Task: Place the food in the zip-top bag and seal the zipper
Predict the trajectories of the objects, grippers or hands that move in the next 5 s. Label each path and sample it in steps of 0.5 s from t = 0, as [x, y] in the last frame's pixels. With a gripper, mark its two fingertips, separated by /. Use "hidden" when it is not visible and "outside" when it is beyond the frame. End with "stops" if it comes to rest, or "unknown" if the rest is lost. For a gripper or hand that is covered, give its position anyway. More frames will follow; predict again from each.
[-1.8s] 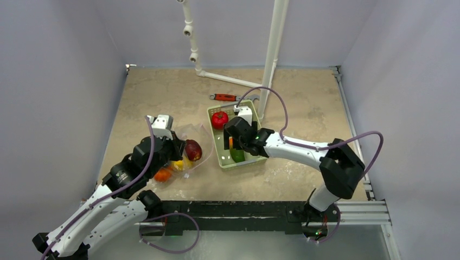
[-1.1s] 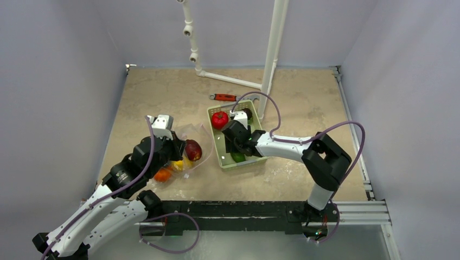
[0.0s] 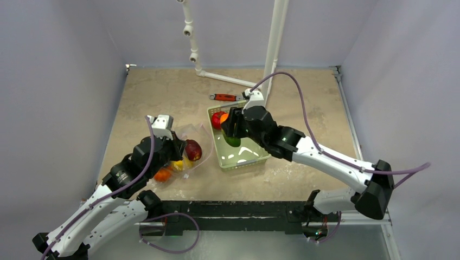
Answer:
green and orange mango: [229, 130] [209, 146] [202, 151] [198, 152] [195, 148] stops
robot's right gripper: [223, 124]/[235, 123] [202, 141]/[212, 137] [193, 150]/[203, 145] [189, 148]/[200, 145] [185, 141]/[196, 140] [181, 140]/[198, 138] [188, 135]/[206, 132] [200, 127]/[217, 125] [209, 139]/[223, 138] [204, 144]/[215, 143] [209, 145]/[209, 145]

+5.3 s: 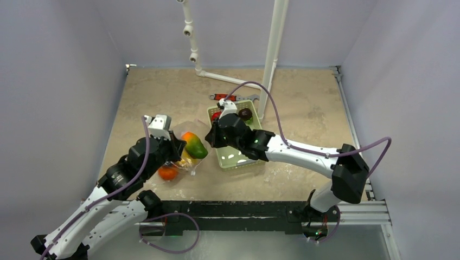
clear zip-top bag: [183, 151] [190, 143] [189, 145] [181, 137] [170, 140] [173, 150] [176, 153] stops
green and orange mango: [194, 145] [191, 153] [187, 160] [177, 150] [166, 153] [171, 161] stops
small orange fruit: [167, 172] [197, 167] [192, 170] [175, 161] [152, 161] [155, 167] stops
yellow pepper: [186, 159] [205, 147] [202, 150] [191, 147] [175, 149] hidden hidden hidden hidden hidden hidden
dark red apple: hidden [192, 133] [190, 135] [184, 130] [177, 137] [179, 148] [182, 148] stops
robot's left gripper: [185, 141]/[186, 141] [166, 136]/[166, 136] [168, 137]/[169, 137] [166, 113]/[167, 113] [178, 121]/[179, 121] [180, 132]/[181, 132] [178, 136]/[179, 137] stops
robot's right gripper: [206, 137]/[206, 137] [201, 117]/[201, 117] [200, 124]/[200, 124] [194, 111]/[194, 111] [187, 138]/[187, 138] [189, 134]/[193, 133] [197, 121]/[214, 119] [213, 111]/[233, 110] [214, 115]/[234, 114] stops

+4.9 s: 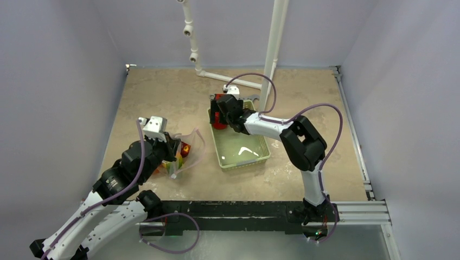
red tomato: [220, 121] [222, 121] [227, 116] [216, 129] [203, 145] [193, 154] [191, 157] stops
robot's right gripper: [213, 116]/[231, 116] [215, 117]/[230, 117] [220, 112]/[236, 112] [207, 125]/[223, 119] [196, 147]/[210, 137] [182, 150]/[197, 141] [180, 147]/[199, 137] [200, 126]/[222, 121] [224, 122]/[245, 120] [229, 115]/[248, 114] [233, 113]/[251, 109]

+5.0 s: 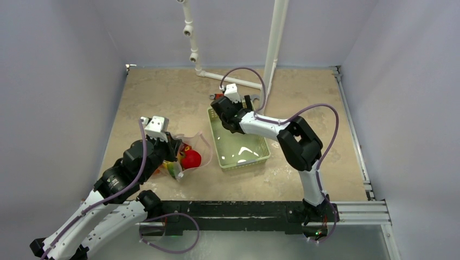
dark purple round fruit: hidden hidden hidden hidden hidden [202, 147] [189, 151] [188, 150] [198, 155] [200, 158] [200, 159]
robot's right gripper: [233, 112]/[251, 109] [234, 113]/[251, 109] [237, 113]/[248, 110] [232, 105]/[246, 103] [209, 118]/[221, 112] [190, 150]/[200, 140] [180, 152]/[191, 144] [175, 149]/[193, 138] [180, 142]/[199, 132] [192, 139]/[210, 133] [204, 150]/[217, 147]

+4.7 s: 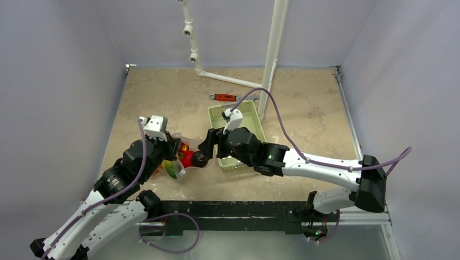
clear zip-top bag: [180, 157] [180, 157] [180, 157] [181, 156] [188, 151] [194, 152] [195, 152] [194, 147] [193, 143] [190, 146] [188, 149]
green and orange mango: [170, 164] [170, 164] [170, 164] [172, 164] [184, 155] [192, 156] [192, 160] [191, 157] [190, 156] [188, 158] [186, 161]
red tomato: [188, 159] [188, 159] [188, 159] [189, 159] [199, 151] [206, 151] [205, 152] [202, 147] [199, 143] [197, 145] [194, 147]
dark purple round fruit: [200, 159] [200, 159] [199, 159] [198, 158] [191, 155] [194, 163] [200, 168] [199, 165] stops
small orange fruit: [157, 168] [157, 168] [157, 168] [158, 169] [183, 171] [196, 175] [193, 175] [194, 172] [196, 169] [195, 171] [194, 173]
dark red apple: [183, 150] [183, 150] [183, 150] [184, 149] [195, 142] [202, 141] [200, 140] [194, 135] [189, 131] [186, 134] [182, 137]
purple eggplant: hidden hidden hidden hidden [189, 144] [187, 151] [185, 155] [184, 153] [182, 152] [180, 156] [178, 159]
robot's left gripper: [179, 138]/[180, 138] [180, 138]/[180, 138] [180, 138]/[180, 138] [179, 139]/[180, 139] [166, 135]/[166, 136] [173, 145]/[174, 145] [170, 132]/[171, 132] [183, 145]/[184, 145] [181, 137]/[182, 137] [180, 143]/[181, 143] [175, 143]/[176, 143]
robot's right gripper: [199, 146]/[215, 141] [206, 151]/[216, 148] [207, 151]/[212, 150] [208, 154]/[208, 154] [203, 131]/[203, 131] [206, 140]/[206, 140] [204, 120]/[204, 120] [205, 138]/[205, 138] [194, 119]/[194, 119] [187, 126]/[188, 125] [191, 129]/[204, 119]

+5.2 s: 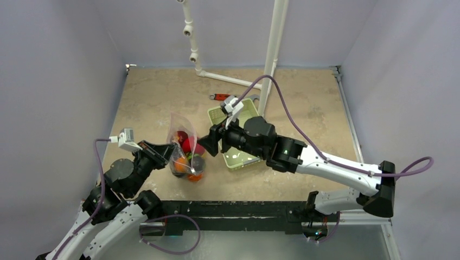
clear zip-top bag: [187, 149] [186, 149] [185, 149] [185, 149] [184, 149] [184, 149] [181, 152] [184, 164] [194, 191] [203, 206] [206, 209]
green and orange mango: [185, 162] [185, 162] [184, 162] [183, 163] [183, 163] [183, 164] [184, 169] [191, 180] [203, 201] [210, 214] [212, 216]
red tomato: [193, 147] [193, 147] [192, 147] [191, 147] [191, 147] [190, 148] [188, 150] [189, 158] [188, 181] [191, 193] [195, 195]
dark purple round fruit: [196, 164] [196, 163] [195, 164] [195, 164] [194, 164] [194, 165] [195, 169] [199, 177] hidden hidden hidden
small orange fruit: [194, 174] [194, 174] [194, 174] [193, 174] hidden hidden [197, 180] [204, 188] [218, 205] [228, 217] [231, 221]
dark red apple: [181, 138] [180, 138] [179, 139] [178, 139] [178, 139] [177, 139] [175, 144] [176, 155] hidden hidden hidden
purple eggplant: [178, 160] [177, 160] [176, 160] [176, 160] [175, 160] [175, 161] [176, 165] [183, 178] [194, 202] [203, 216] [205, 220]
robot's left gripper: [175, 143]/[175, 143] [174, 143]/[174, 143] [173, 144]/[173, 143] [172, 144]/[172, 144] [171, 144]/[172, 144] [171, 144]/[172, 144] [163, 143]/[169, 140] [147, 127]/[159, 128] [182, 137]/[191, 155] [202, 170]/[198, 192] [204, 176]/[197, 198]
robot's right gripper: [197, 141]/[209, 130] [192, 189]/[203, 175] [191, 180]/[208, 167] [182, 175]/[199, 162] [180, 173]/[195, 162] [183, 164]/[188, 161] [186, 163]/[187, 162] [191, 165]/[192, 165] [192, 177]/[193, 176] [198, 192]/[198, 190] [200, 189]/[200, 188]

